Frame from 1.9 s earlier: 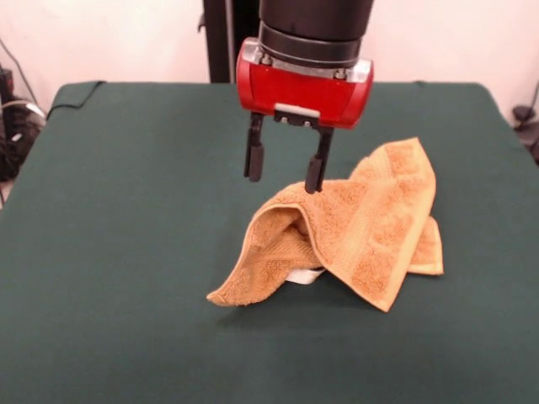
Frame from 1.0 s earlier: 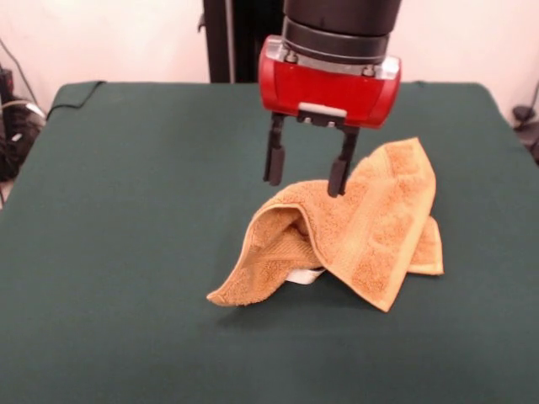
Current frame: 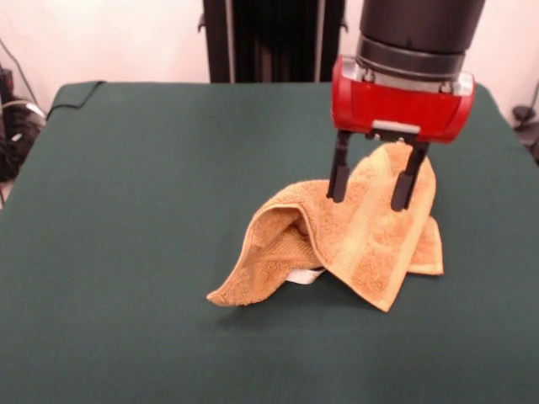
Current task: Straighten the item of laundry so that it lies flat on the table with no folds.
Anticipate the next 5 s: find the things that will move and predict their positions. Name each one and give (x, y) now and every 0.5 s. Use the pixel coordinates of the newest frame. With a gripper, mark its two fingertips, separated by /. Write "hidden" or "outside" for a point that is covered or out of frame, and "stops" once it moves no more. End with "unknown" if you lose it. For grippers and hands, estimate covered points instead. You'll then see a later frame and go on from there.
gripper: (390, 208)/(343, 200) (385, 231)/(342, 224) (379, 253)/(339, 247) (371, 269)/(332, 262) (363, 277)/(326, 270) (390, 276)/(352, 270) (407, 276)/(369, 270) (409, 281)/(370, 275) (403, 291)/(365, 285) (400, 302)/(363, 296) (397, 303)/(360, 298)

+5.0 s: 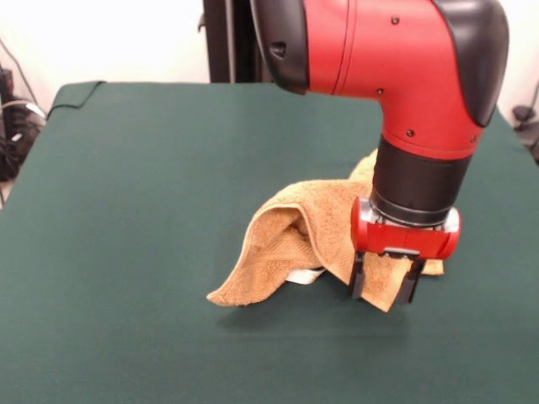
orange towel: (346, 231) (345, 231) (345, 231) (345, 231) (345, 231) (345, 231) (347, 234) (349, 240) (353, 245) (354, 248) (354, 251)
gripper: (397, 303)/(360, 298) (395, 299)/(359, 294) (392, 287)/(356, 282) (395, 280)/(359, 274) (398, 278)/(360, 273) (396, 279)/(359, 273) (390, 286)/(355, 281) (391, 302)/(356, 296) (396, 317)/(372, 312) (388, 320)/(388, 320) (388, 324)/(388, 324)

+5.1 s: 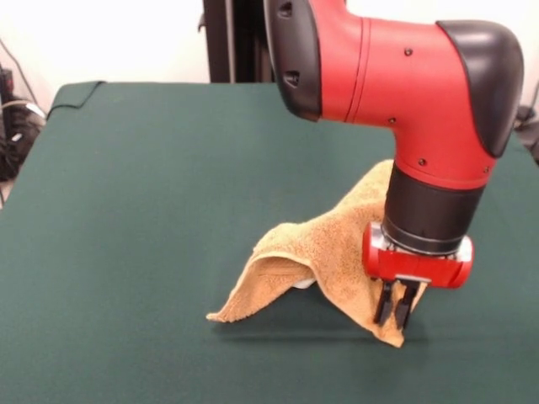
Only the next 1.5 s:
orange towel: (355, 252) (359, 262) (363, 272) (367, 279)
gripper: (389, 327)/(389, 327) (403, 351)/(403, 351) (421, 375)/(421, 375) (443, 388)/(443, 388)

